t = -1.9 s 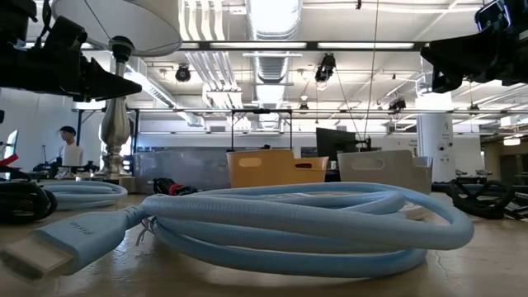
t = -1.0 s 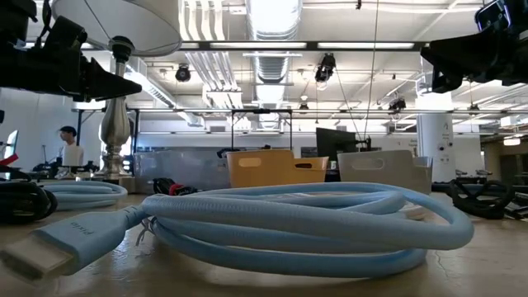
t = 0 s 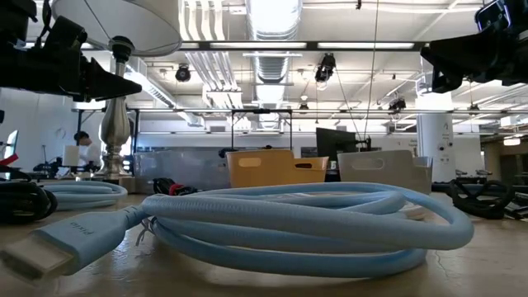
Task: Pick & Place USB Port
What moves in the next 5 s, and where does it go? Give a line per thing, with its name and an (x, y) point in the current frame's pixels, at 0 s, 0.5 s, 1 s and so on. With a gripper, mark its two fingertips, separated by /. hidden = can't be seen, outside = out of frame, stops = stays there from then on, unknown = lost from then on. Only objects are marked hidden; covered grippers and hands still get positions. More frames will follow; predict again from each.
light blue coiled cable: (69, 196) (69, 196) (69, 196) (69, 196) (69, 196) (69, 196) (69, 196) (69, 196) (69, 196) (91, 176) (141, 141)
black coiled cable: (18, 202) (18, 202) (18, 202) (18, 202) (18, 202) (18, 202) (18, 202) (18, 202) (13, 204) (3, 208) (2, 209)
robot's left gripper: (138, 97)/(139, 97) (138, 97)/(139, 97) (140, 90)/(138, 84) (147, 53)/(145, 46) (163, 52)/(160, 41) (152, 95)/(148, 90) (117, 144)/(111, 143) (85, 183)/(76, 187) (74, 197)/(67, 200) (102, 178)/(102, 178) (168, 119)/(169, 120)
robot's right gripper: (429, 48)/(422, 53) (428, 48)/(422, 51) (430, 28)/(424, 32) (427, 16)/(418, 25) outside/(394, 9) (363, 31)/(356, 43) (343, 45)/(338, 56) (338, 65)/(334, 74) (338, 67)/(334, 76) stops

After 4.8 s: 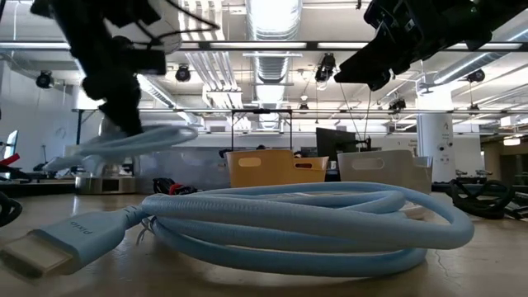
light blue coiled cable: (125, 147) (164, 131) (202, 115) (221, 106) (220, 108) (216, 115) (211, 122) (204, 126) (198, 131) (190, 146) (182, 163)
robot's left gripper: (146, 138)/(146, 139) (191, 118)/(192, 119) (200, 93)/(202, 94) (195, 85)/(198, 86) (193, 89)/(195, 90) (189, 98)/(191, 99) (185, 103)/(188, 104) (182, 106)/(184, 107) (175, 109)/(177, 110) (167, 123)/(170, 124) (157, 144)/(162, 146)

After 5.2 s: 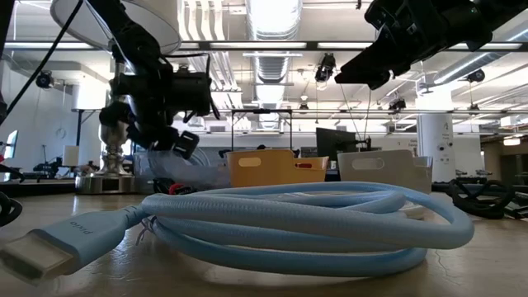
light blue coiled cable: (180, 167) (182, 168) (188, 168) (195, 168) stops
light blue coiled cable: (276, 230) (276, 230) (276, 230) (276, 230) (276, 230) (276, 230) (276, 230) (276, 230) (270, 236) (243, 219) (247, 93)
robot's left gripper: (154, 150)/(161, 153) (156, 149)/(167, 154) (176, 136)/(188, 143) (187, 126)/(198, 133) (176, 130)/(186, 139) (205, 104)/(213, 110) (232, 84)/(236, 74) (237, 168)/(233, 161) (240, 228)/(237, 233) (247, 192)/(247, 192) (237, 78)/(237, 78)

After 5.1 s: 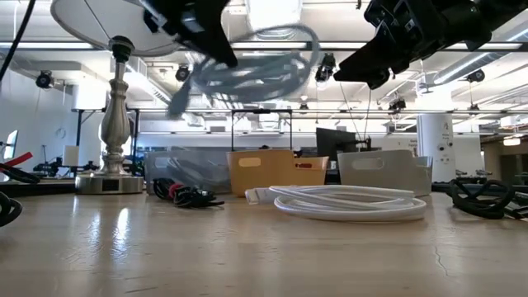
light blue coiled cable: (248, 68) (242, 76) (230, 104) (222, 106) (211, 117) (198, 142) (193, 151) (190, 157) (188, 163) stops
robot's left gripper: (231, 60)/(232, 60) (222, 59)/(223, 59) (201, 97)/(202, 98) (196, 101)/(197, 101) (193, 92)/(194, 92) (178, 126)/(179, 126) (173, 133)/(173, 133) (168, 146)/(169, 146) (165, 148)/(173, 150) (174, 141)/(183, 142) (166, 137)/(174, 139)

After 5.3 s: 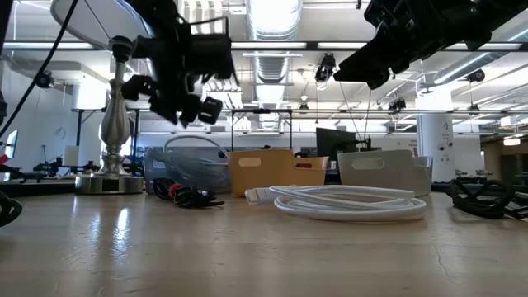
robot's left gripper: (179, 122)/(187, 124) (203, 129)/(210, 131) (199, 153)/(206, 157) (210, 156)/(216, 158) (212, 159)/(219, 161) (208, 162)/(214, 164) (207, 159)/(213, 161) (221, 139)/(227, 141) (230, 124)/(235, 124) (233, 89)/(237, 87) (232, 83)/(236, 80)
robot's right gripper: (339, 69)/(334, 78) (339, 69)/(334, 78) (339, 69)/(334, 78) (339, 69)/(334, 78) (339, 69)/(334, 78) (339, 69)/(334, 78) (339, 69)/(334, 78) (346, 82)/(340, 90) (374, 79)/(364, 92) (524, 111)/(490, 130) outside

